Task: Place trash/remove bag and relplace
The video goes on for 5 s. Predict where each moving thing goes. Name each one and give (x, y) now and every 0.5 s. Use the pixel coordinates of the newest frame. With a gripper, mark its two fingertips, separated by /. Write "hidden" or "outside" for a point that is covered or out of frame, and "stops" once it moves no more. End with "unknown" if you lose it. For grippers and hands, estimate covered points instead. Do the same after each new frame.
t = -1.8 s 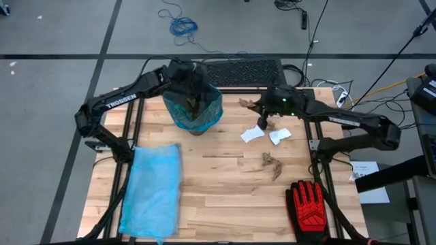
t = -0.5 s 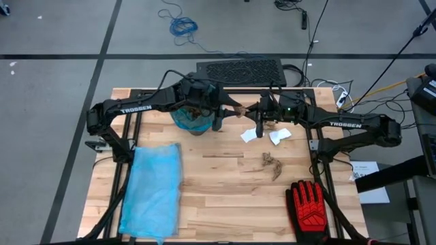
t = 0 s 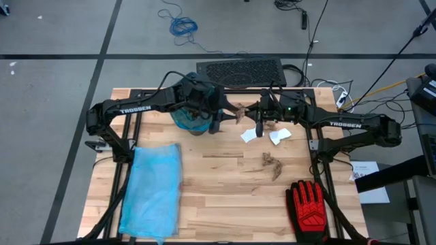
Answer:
small gray trash bin: (194, 109) (194, 109) (194, 109) (194, 109) (194, 109) (194, 109) (195, 109) (203, 114) (212, 122) stops
blue plastic bin liner: (193, 105) (193, 105) (193, 105) (193, 105) (193, 105) (193, 105) (194, 105) (203, 113) (212, 122) stops
crumpled brown scrap: (240, 113) (240, 107) (240, 107) (240, 103) (231, 99) (201, 98) (209, 101) (213, 115) (216, 127) (216, 122) (213, 120)
robot's left gripper: (237, 111)/(237, 118) (234, 106)/(233, 113) (243, 106)/(243, 113) (242, 99)/(242, 100) (230, 91)/(230, 92) (197, 89)/(197, 89) (213, 102)/(213, 102) (216, 117)/(216, 117) (218, 129)/(218, 130) (220, 108)/(221, 116) (202, 99)/(203, 99)
robot's right gripper: (239, 111)/(239, 111) (239, 108)/(239, 108) (239, 108)/(239, 108) (239, 110)/(240, 107) (238, 110)/(241, 99) (250, 107)/(254, 97) (250, 107)/(254, 97) (250, 107)/(254, 97) (251, 109)/(255, 99) (255, 111)/(259, 101) (265, 122)/(270, 113)

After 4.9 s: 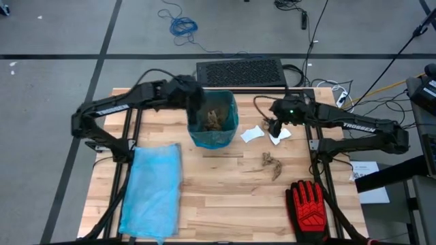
small brown scrap: (270, 125) (270, 125) (270, 125) (269, 123) (242, 95) (223, 102) (205, 110) stops
robot's left gripper: (205, 100)/(205, 101) (195, 96)/(195, 96) (197, 103)/(197, 103) (194, 99)/(194, 99) (193, 94)/(193, 94) stops
robot's right gripper: (263, 119)/(268, 111) (268, 123)/(273, 116) (265, 127)/(270, 120) (265, 116)/(265, 116) (240, 96)/(240, 96) (217, 105)/(218, 101) (242, 115)/(243, 107) (258, 129)/(262, 124) (260, 129)/(267, 125) (257, 134)/(264, 131) (257, 134)/(257, 134)

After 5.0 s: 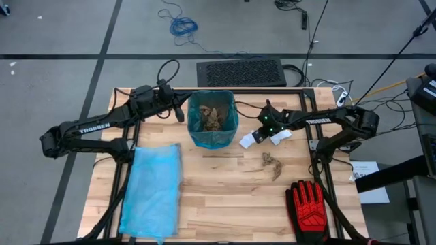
white paper piece: (250, 139) (239, 129) (229, 119) (218, 110) (215, 119) (214, 122) stops
crumpled white paper: (280, 136) (280, 136) (280, 136) (280, 136) (280, 136) (280, 136) (280, 135) (281, 133) hidden (236, 93) (223, 119)
robot's right gripper: (257, 134)/(257, 134) (258, 109)/(258, 109) (247, 86)/(247, 86) (224, 104)/(224, 103) (235, 116)/(236, 109) (263, 142)/(266, 136) (271, 145)/(278, 137) (278, 138)/(279, 137) (264, 129)/(264, 129) (249, 100)/(249, 100) (223, 119)/(223, 118)

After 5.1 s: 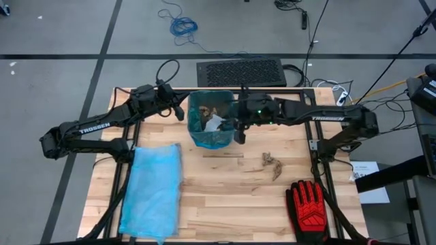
ragged brown scrap: (268, 159) (268, 159) (268, 159) (268, 159) (264, 153) (248, 122) (223, 106) (205, 108) (206, 125) stops
robot's right gripper: (221, 121)/(222, 117) (249, 127)/(252, 119) (267, 163)/(270, 156) (264, 162)/(269, 154) (264, 157)/(264, 157) (247, 125)/(247, 125) (224, 108)/(224, 108) (209, 112)/(209, 108) (222, 117)/(224, 107) (257, 133)/(259, 129) (274, 164)/(277, 161)

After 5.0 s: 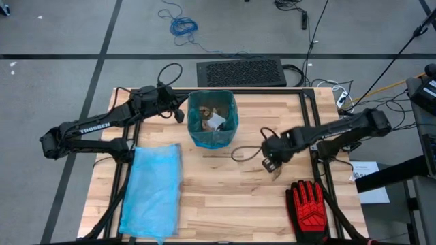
elongated brown scrap: (277, 170) (281, 173) (283, 174) (277, 159) (254, 144) (232, 129) (210, 114) (211, 112) stops
robot's left gripper: (189, 96)/(189, 96) (191, 99)/(191, 99) (192, 99)/(192, 99) (192, 96)/(192, 96) (192, 92)/(192, 92) (191, 93)/(191, 93) (192, 95)/(192, 95) (193, 123)/(193, 123) (202, 145)/(202, 148) (209, 143)/(208, 150) (208, 136)/(208, 137)
robot's right gripper: (274, 164)/(277, 161) (273, 171)/(282, 167) (277, 170)/(277, 169) (267, 151)/(267, 151) (233, 103)/(233, 103) (212, 105)/(213, 104) (208, 103)/(211, 93) (227, 106)/(229, 95) (229, 109)/(231, 99) (229, 110)/(231, 99) (233, 98)/(237, 90)

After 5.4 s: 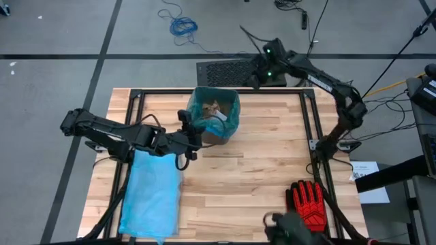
small gray trash bin: (215, 116) (213, 117) (211, 118) (210, 118) (207, 119) (205, 122) (200, 125) (194, 129) (193, 129) stops
blue plastic bin liner: (214, 112) (213, 111) (211, 113) (210, 113) (206, 114) (203, 117) (198, 121) (193, 125) (192, 126) stops
crumpled brown scrap: (215, 116) (214, 116) (212, 118) (211, 118) (211, 118) (207, 120) (203, 124) (198, 127) (198, 128) stops
small brown scrap: (208, 108) (207, 107) (206, 108) (206, 108) (205, 109) (203, 112) (199, 116) (196, 120) (195, 120) stops
white paper piece: (218, 118) (217, 117) (214, 119) (213, 119) (211, 120) (209, 123) (202, 128) (196, 133) (195, 134) (195, 134) (191, 135)
ragged brown scrap: (208, 120) hidden hidden hidden hidden hidden hidden (191, 129) stops
elongated brown scrap: (213, 109) (212, 109) (210, 110) (210, 110) (211, 111) (208, 114) (204, 118) (200, 122) (200, 123) stops
robot's left gripper: (206, 128)/(206, 128) (200, 118)/(200, 118) (196, 114)/(196, 114) (194, 113)/(194, 113) (186, 113)/(186, 113) stops
robot's right gripper: (241, 85)/(244, 82) (230, 95)/(230, 95) (224, 94)/(224, 94) (236, 78)/(236, 78) (238, 87)/(238, 87) (220, 119)/(220, 119) (224, 129)/(224, 129) (227, 130)/(227, 130) (219, 123)/(220, 119) (213, 125)/(214, 122) (209, 127)/(209, 127)

